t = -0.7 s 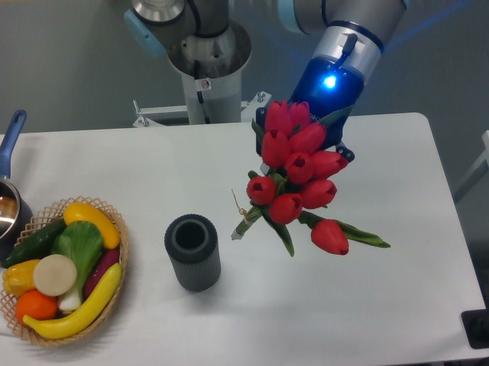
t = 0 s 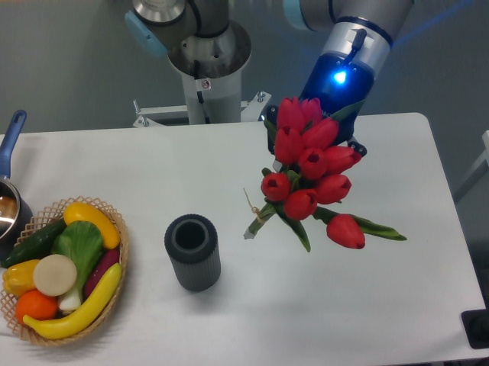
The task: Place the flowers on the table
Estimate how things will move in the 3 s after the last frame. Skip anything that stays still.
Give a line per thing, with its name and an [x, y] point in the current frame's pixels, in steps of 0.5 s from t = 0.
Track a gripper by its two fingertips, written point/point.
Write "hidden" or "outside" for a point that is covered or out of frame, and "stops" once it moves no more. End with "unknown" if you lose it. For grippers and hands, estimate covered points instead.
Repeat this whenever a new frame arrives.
red tulip bouquet: [312, 173] [318, 184] [324, 197] [320, 209] [312, 223] [301, 231] [289, 228]
gripper: [298, 200]/[276, 190] [318, 206]/[297, 198] [336, 206]/[318, 199] [338, 200]/[324, 192] [327, 221]/[315, 212] [325, 233]/[307, 218] [337, 239]/[304, 213]

